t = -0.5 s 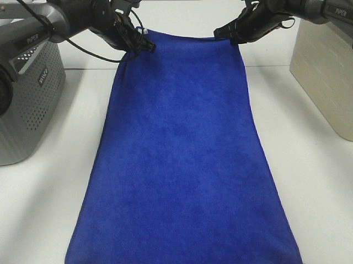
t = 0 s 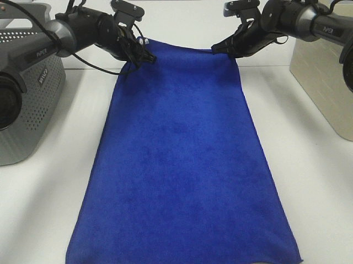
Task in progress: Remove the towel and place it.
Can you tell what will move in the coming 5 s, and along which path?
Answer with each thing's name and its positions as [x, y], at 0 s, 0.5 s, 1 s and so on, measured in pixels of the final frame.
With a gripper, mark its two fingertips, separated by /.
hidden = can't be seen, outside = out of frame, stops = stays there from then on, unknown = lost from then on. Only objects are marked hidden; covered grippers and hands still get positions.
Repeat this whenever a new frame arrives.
left gripper: [156, 58]/[153, 63] [153, 57]/[145, 62] [149, 56]/[138, 61] [144, 52]/[128, 56] [116, 9]/[78, 2] outside outside outside outside outside outside
right gripper: [212, 48]/[214, 53] [216, 50]/[227, 51] [220, 51]/[240, 49] [224, 49]/[254, 45] [236, 8]/[274, 13] outside outside outside outside outside outside

